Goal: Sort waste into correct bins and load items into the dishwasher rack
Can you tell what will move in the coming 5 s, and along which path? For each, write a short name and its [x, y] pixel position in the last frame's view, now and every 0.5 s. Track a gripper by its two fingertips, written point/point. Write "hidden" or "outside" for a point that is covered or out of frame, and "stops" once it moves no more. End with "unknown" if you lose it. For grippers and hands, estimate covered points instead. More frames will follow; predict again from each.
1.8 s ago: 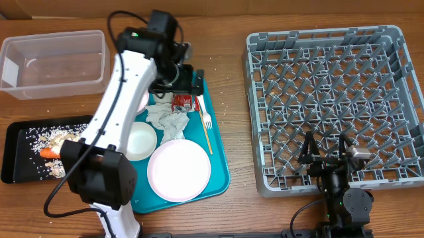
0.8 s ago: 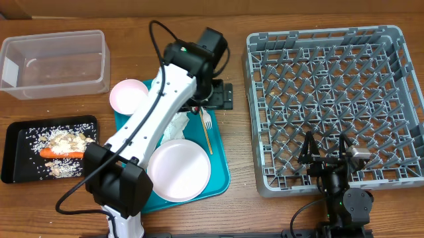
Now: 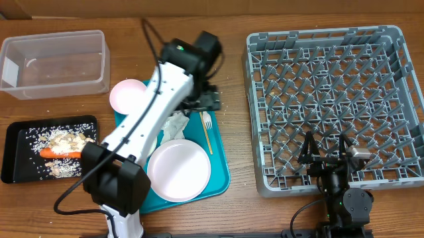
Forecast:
robot's left gripper: [168, 115]/[202, 109] [132, 112]/[167, 98] [85, 125]/[117, 101] [111, 121]/[146, 102] [122, 128]/[156, 113] [103, 132]/[133, 111] [60, 142]/[81, 111] [56, 144]/[78, 113] stops
robot's right gripper: [308, 132]/[339, 135] [308, 132]/[339, 135] [308, 132]/[339, 135] [308, 132]/[339, 135] [308, 132]/[339, 135] [308, 132]/[339, 135] [308, 132]/[339, 135] [301, 133]/[327, 132] [294, 151]/[298, 135] [300, 126]/[317, 111] [221, 102]/[252, 91]

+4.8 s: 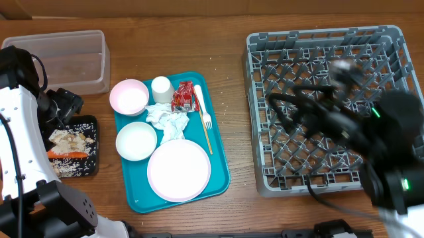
large pink plate: [179, 171] [179, 171] [179, 171] [179, 171] [179, 171] [179, 171] [198, 148] [229, 110] [318, 54] [355, 36] [339, 51]
robot's right gripper: [262, 96]/[286, 88] [190, 125]/[220, 110] [194, 142]/[215, 131] [197, 159]/[212, 153] [200, 163]/[212, 159] [208, 165]/[209, 165] [219, 159]/[219, 159] [265, 108]/[265, 108] [371, 55]/[371, 55] [391, 49]/[391, 49] [366, 57]/[366, 57]

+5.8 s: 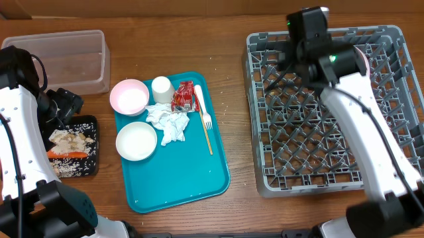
robot's right gripper: [286, 54]/[325, 54] [169, 106]/[197, 92] [166, 124]/[194, 112] [187, 122]/[207, 115] [202, 135]/[215, 133] [200, 136]/[212, 134] [197, 139]/[208, 137] [204, 140]/[211, 138] [198, 141]/[205, 140] [203, 141]/[203, 140] [209, 144]/[209, 143]

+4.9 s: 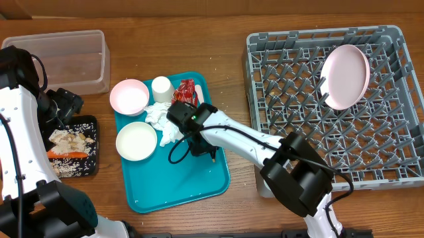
wooden chopstick: [205, 132] [221, 104] hidden [264, 62] hidden hidden hidden hidden hidden hidden hidden
pale plastic fork: [203, 107] [205, 108] [205, 108] [205, 108] [205, 108] [205, 108] [205, 108] [205, 108] [205, 111] [207, 125] [211, 121]
robot's right gripper: [210, 146]/[210, 146] [222, 129]/[222, 129] [273, 92]/[273, 92] [262, 92]/[267, 91] [250, 100]/[264, 100] [197, 110]/[216, 105] [195, 116]/[210, 112] [196, 117]/[209, 113] [204, 126]/[212, 123] [207, 140]/[213, 138] [209, 144]/[215, 142]

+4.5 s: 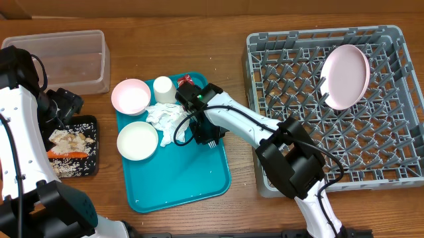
pale plastic fork: [207, 126] [212, 121] [224, 102] [244, 81] [264, 59] [260, 69] [258, 77] stops
robot's left gripper: [55, 144]/[77, 113] [55, 144]/[77, 113] [55, 144]/[77, 113] [55, 144]/[77, 113] [55, 144]/[77, 113] [55, 144]/[77, 113] [55, 144]/[77, 113] [55, 144]/[77, 113] [55, 144]/[77, 113] [74, 145]/[94, 112] [144, 112]/[174, 98]
robot's right gripper: [207, 140]/[213, 138] [210, 143]/[216, 141] [231, 109]/[238, 108] [271, 79]/[277, 78] [261, 81]/[269, 80] [258, 89]/[275, 89] [252, 75]/[275, 76] [279, 68]/[315, 77] [308, 60]/[340, 77] stops

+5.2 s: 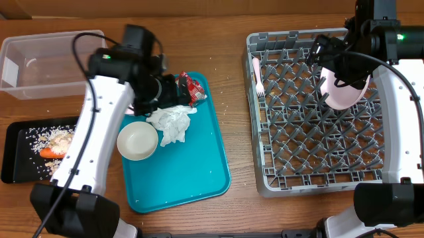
crumpled white napkin: [170, 124] [170, 124] [170, 124] [170, 124] [170, 124] [170, 124] [172, 124] [170, 111] hidden [65, 52] [74, 81]
robot's left gripper: [157, 108]/[190, 100] [131, 118]/[166, 108] [145, 137]/[179, 130] [167, 117]/[198, 111] [172, 128]/[202, 125] [168, 132]/[196, 130] [179, 135]/[179, 135] [177, 116]/[177, 116] [129, 62]/[129, 62] [55, 44]/[71, 27] [63, 54]/[85, 29]

